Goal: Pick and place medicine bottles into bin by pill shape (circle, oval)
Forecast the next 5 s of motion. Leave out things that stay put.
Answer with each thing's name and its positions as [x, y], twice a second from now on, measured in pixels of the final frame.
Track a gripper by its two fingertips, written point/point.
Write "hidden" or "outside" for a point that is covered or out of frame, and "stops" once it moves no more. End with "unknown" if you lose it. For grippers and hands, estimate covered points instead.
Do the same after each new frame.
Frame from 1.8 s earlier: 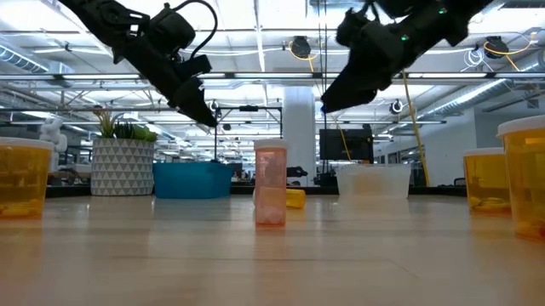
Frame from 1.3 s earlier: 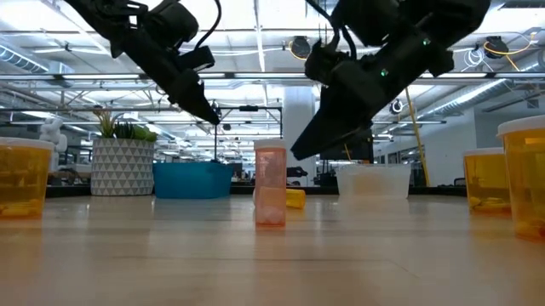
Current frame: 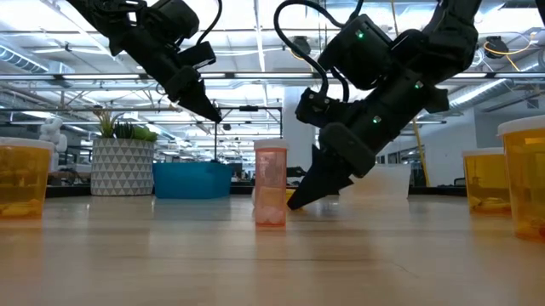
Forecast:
slim amber pill bottle: [278, 198] [281, 175] [277, 93] [280, 40] [284, 16] [284, 15] [281, 14] [269, 32] [244, 81] [219, 131] hidden
robot's left gripper: [220, 122]/[221, 123] [222, 121]/[222, 121] [230, 110]/[225, 108] [260, 50]/[253, 36] [277, 16]/outside [281, 11]/outside [281, 11]/[280, 2] [258, 23]/[257, 16] [216, 90]/[219, 90] [209, 141]/[212, 143] [214, 166]/[218, 168]
robot's right gripper: [299, 207]/[301, 205] [296, 185]/[297, 184] [292, 94]/[292, 97] [290, 43]/[290, 49] [294, 27]/[294, 35] [295, 24]/[294, 32] [295, 26]/[295, 35] [297, 42]/[299, 58] [313, 54]/[316, 67] [315, 59]/[317, 70] [318, 68]/[320, 78]

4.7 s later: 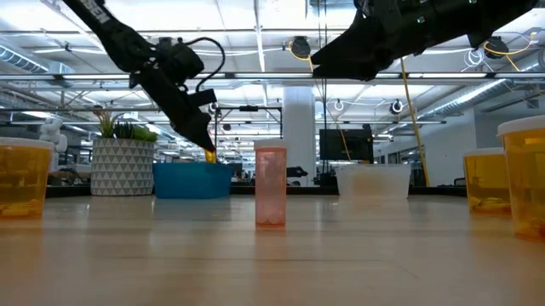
robot's left gripper: [210, 151]/[214, 153] [215, 170]/[218, 172] [212, 171]/[215, 174] [211, 173]/[214, 175] [211, 173]/[214, 175] [208, 172]/[213, 176] [212, 144]/[217, 147] [221, 118]/[223, 118] [199, 111]/[196, 108] [144, 106]/[130, 100] [73, 91]/[38, 79]
robot's right gripper: [315, 60]/[318, 71] [318, 69]/[320, 79] [318, 69]/[320, 79] [318, 69]/[320, 79] [318, 69]/[320, 79] [318, 69]/[320, 79] [318, 68]/[320, 78] [324, 74]/[325, 86] [340, 79]/[339, 91] stops

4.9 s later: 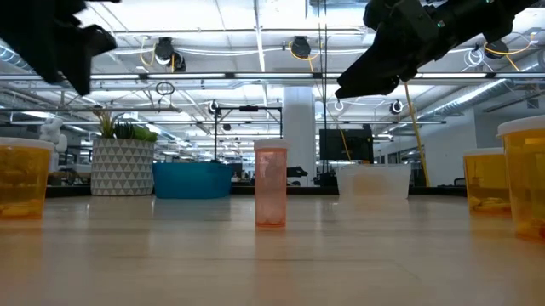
wide amber pill bottle: [14, 178] [14, 178] [14, 178] [14, 178] [24, 177] [59, 158] [132, 114] [205, 70] [222, 56] [227, 65] [230, 56]
robot's left gripper: [86, 95]/[56, 85] [50, 96]/outside [25, 112]/outside [43, 142]/outside [54, 160]/[9, 164] [91, 135]/[63, 136] [190, 68]/[181, 67] [222, 60]/[215, 56] [229, 49]/[221, 45] [232, 56]/[225, 53] [236, 49]/[230, 46]
robot's right gripper: [341, 81]/[340, 92] [355, 88]/[349, 97] [386, 74]/[382, 86] [385, 77]/[381, 88] [385, 77]/[381, 88] [363, 72]/[361, 84] [297, 53]/[303, 71] [241, 70]/[255, 82] [228, 80]/[240, 90] [226, 74]/[236, 85] [229, 78]/[236, 85]

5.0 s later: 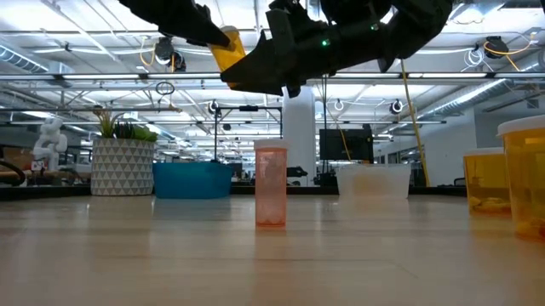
wide amber pill bottle: [230, 56] [233, 56] [247, 50] [261, 43] [262, 41] [265, 41] [264, 38] [266, 41] [268, 43] [268, 48] [264, 59]
robot's left gripper: [236, 49]/[230, 46] [232, 38]/[224, 31] [206, 54]/[201, 49] [247, 54]/[245, 35] [262, 48]/[265, 31] [265, 49]/[266, 37] [265, 51]/[266, 36] [269, 44]/[270, 33] [269, 52]/[271, 40] [281, 53]/[281, 42] [280, 55]/[281, 48]
robot's right gripper: [229, 78]/[236, 85] [230, 81]/[237, 87] [246, 68]/[252, 75] [255, 60]/[261, 68] [255, 59]/[261, 66] [254, 59]/[260, 67] [254, 57]/[260, 65] [254, 55]/[260, 63] [254, 60]/[260, 68] [255, 62]/[260, 69] [255, 65]/[261, 73]

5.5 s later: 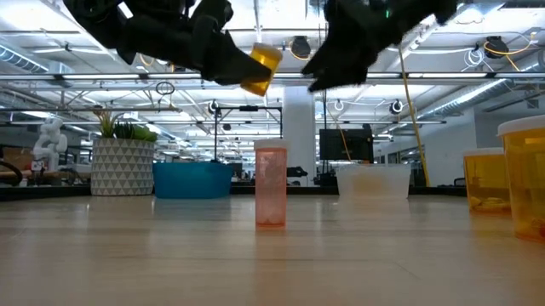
wide amber pill bottle: [261, 70] [257, 79] [254, 89] [255, 88] [255, 88] [275, 86] [309, 82] [359, 115] [374, 150] [381, 169] [382, 179]
robot's left gripper: [271, 80]/[271, 76] [265, 98]/[264, 96] [264, 99]/[263, 97] [265, 98]/[264, 95] [265, 98]/[264, 95] [264, 98]/[265, 93] [258, 108]/[259, 102] [261, 102]/[262, 95] [263, 97]/[264, 90] [264, 95]/[265, 86] [265, 93]/[265, 84]
robot's right gripper: [306, 76]/[312, 91] [279, 41]/[284, 57] [261, 66]/[270, 79] [259, 76]/[266, 88] [261, 78]/[266, 86] [267, 75]/[271, 83] [312, 73]/[313, 80] [360, 110]/[362, 111] [376, 142]/[378, 143] [380, 160]/[384, 159] [381, 169]/[385, 168]

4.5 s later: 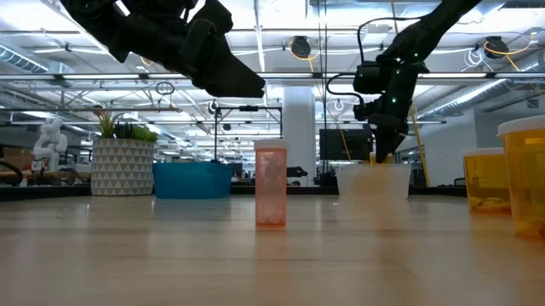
wide amber pill bottle: [381, 169] [382, 179] stops
wide amber pill bottle: [491, 181] [491, 181] [491, 181] [491, 181] [491, 181] [491, 181] [491, 181] [491, 181] [490, 181] [483, 177] [470, 168]
robot's right gripper: [380, 160]/[384, 159] [381, 169]/[385, 168] [382, 170]/[388, 167] [382, 159]/[389, 156] [379, 102]/[385, 107] [413, 94]/[410, 104] [470, 112]/[450, 123] [493, 130]/[467, 141] [506, 149]/[471, 156] [509, 170]/[476, 171] [487, 166]/[470, 167]

